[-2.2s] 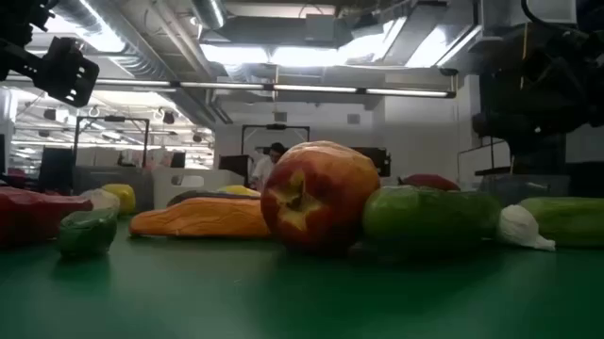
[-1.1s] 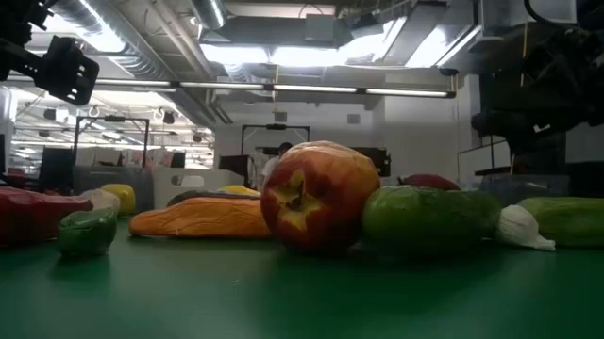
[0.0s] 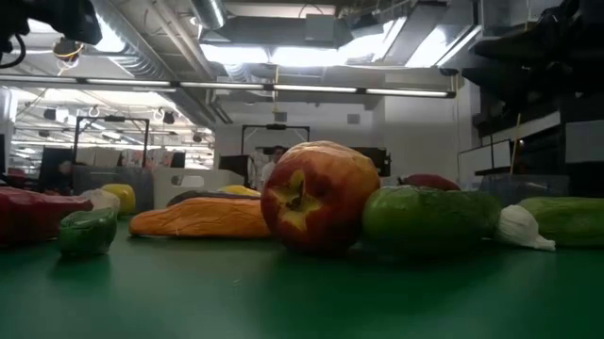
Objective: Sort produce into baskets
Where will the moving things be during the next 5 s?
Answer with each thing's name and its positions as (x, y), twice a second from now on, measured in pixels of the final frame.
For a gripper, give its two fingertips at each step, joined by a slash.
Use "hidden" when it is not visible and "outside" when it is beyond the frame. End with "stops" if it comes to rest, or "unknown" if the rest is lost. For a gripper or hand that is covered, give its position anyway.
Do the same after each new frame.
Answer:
yellow lemon: (117, 200) (117, 200) (117, 200) (117, 200) (117, 200) (115, 200) (127, 187) (149, 167) (138, 139) (135, 152) (142, 170)
robot's left gripper: outside outside (166, 62)/(168, 40) (151, 138)/(171, 130) (104, 167)/(136, 171) (97, 197)/(131, 202) (106, 206)/(129, 208) (156, 169)/(175, 165) (132, 137)/(151, 141) (132, 150)/(153, 156) (144, 151)/(168, 159)
robot's right gripper: (477, 61)/(465, 82) (475, 64)/(465, 84) (474, 65)/(465, 84) (474, 65)/(465, 84) (474, 65)/(465, 84) (474, 70)/(464, 88) (474, 71)/(464, 89) (474, 76)/(464, 93) stops

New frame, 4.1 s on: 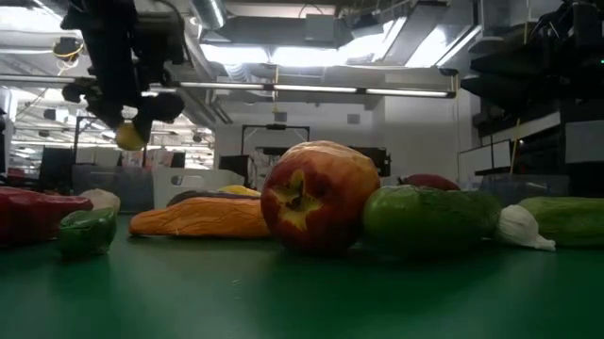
yellow lemon: (130, 137) (137, 155) (143, 174) (149, 193) stops
round yellow fruit: hidden hidden hidden hidden hidden hidden hidden hidden (252, 182) (219, 109) (135, 125)
robot's left gripper: (126, 138)/(145, 144) (131, 150)/(152, 156) (163, 149)/(186, 152) (271, 90)/(275, 81) (298, 148)/(296, 141) (296, 199)/(296, 198) (279, 220)/(282, 223) (279, 223)/(281, 224) (289, 189)/(293, 185) (226, 121)/(241, 120) (137, 138)/(156, 141)
robot's right gripper: (474, 76)/(464, 93) (474, 77)/(464, 94) (473, 80)/(464, 97) (473, 81)/(464, 98) (472, 82)/(464, 98) (472, 82)/(464, 98) (472, 82)/(464, 98) (472, 87)/(464, 102) stops

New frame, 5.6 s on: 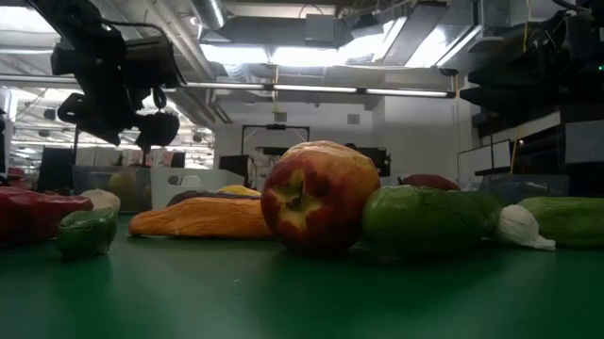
round yellow fruit: (122, 186) (132, 199) stops
long yellow squash: (240, 198) (240, 198) (240, 198) (238, 198) (247, 188) (243, 170) (186, 114) (165, 144) (145, 174) (132, 192) hidden
orange carrot: (207, 218) (207, 218) (207, 218) (193, 219) (191, 220) stops
robot's left gripper: (121, 145)/(150, 152) (240, 122)/(245, 113) (260, 151)/(253, 140) (244, 225)/(233, 223) (243, 226)/(237, 225) (261, 183)/(264, 179) (181, 125)/(195, 125) (130, 147)/(148, 151) (121, 151)/(149, 160) (182, 147)/(192, 145) (159, 140)/(141, 124)

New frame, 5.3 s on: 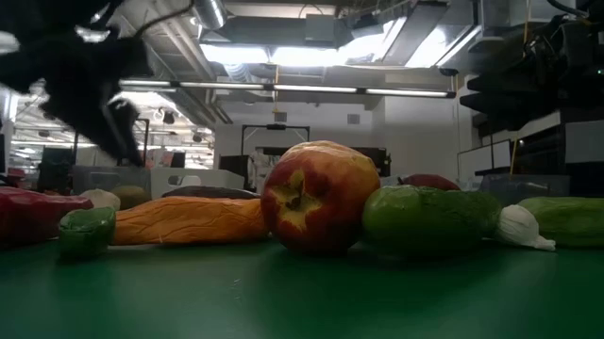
off-white garlic bulb: (98, 205) (98, 205) (99, 205) (106, 201) (93, 107) hidden hidden hidden hidden hidden hidden
robot's left gripper: (137, 171)/(119, 166) (108, 215)/(87, 213) (112, 214)/(94, 213) (118, 205)/(108, 200) (71, 93)/(49, 42) outside outside outside outside outside outside
robot's right gripper: (470, 96)/(463, 110) (468, 98)/(463, 112) (468, 98)/(463, 112) (468, 98)/(463, 112) (467, 99)/(463, 113) (467, 101)/(463, 115) (467, 110)/(464, 122) (468, 117)/(464, 128) stops

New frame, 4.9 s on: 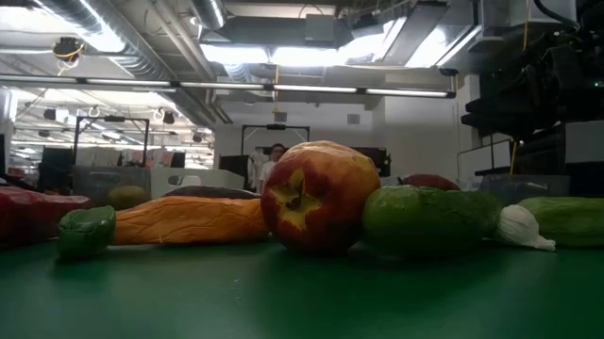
long red pepper: (34, 216) (34, 216) (34, 216) (34, 216) (34, 216) (34, 216) (34, 216) (32, 215) (58, 199) (129, 163) (200, 128)
robot's left gripper: outside outside outside outside (102, 142)/(141, 146) (34, 163)/(98, 169) (27, 200)/(92, 212) (36, 222)/(78, 229) (74, 208)/(87, 211) (164, 188)/(172, 190) (219, 116)/(226, 117)

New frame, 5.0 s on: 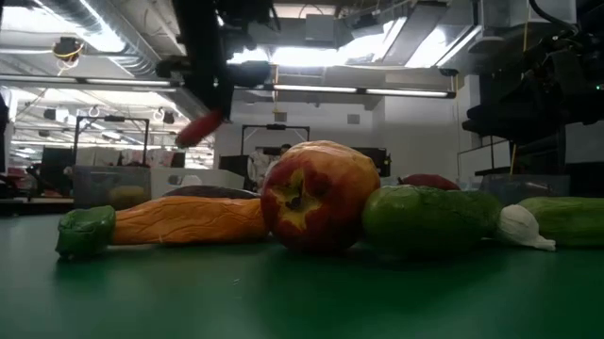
dark purple eggplant: (214, 202) (214, 202) (214, 202) (214, 202) (214, 202) (210, 204) (216, 191) (261, 144) (355, 70) (381, 65) (383, 62)
robot's left gripper: (219, 116)/(226, 117) (215, 151)/(222, 152) (227, 149)/(245, 153) (271, 119)/(275, 108) (278, 190)/(288, 174) (250, 232)/(257, 225) (251, 235)/(255, 230) (307, 143)/(311, 137) (385, 51)/(391, 43) (401, 49)/(408, 40) (404, 35)/(411, 27)
robot's right gripper: (470, 127)/(466, 137) (469, 127)/(466, 137) (469, 127)/(466, 137) (469, 127)/(466, 137) (470, 126)/(466, 137) (472, 126)/(466, 137) (472, 127)/(466, 137) (469, 92)/(463, 107) (474, 36)/(468, 56) (433, 26)/(432, 45) (411, 4)/(412, 29)

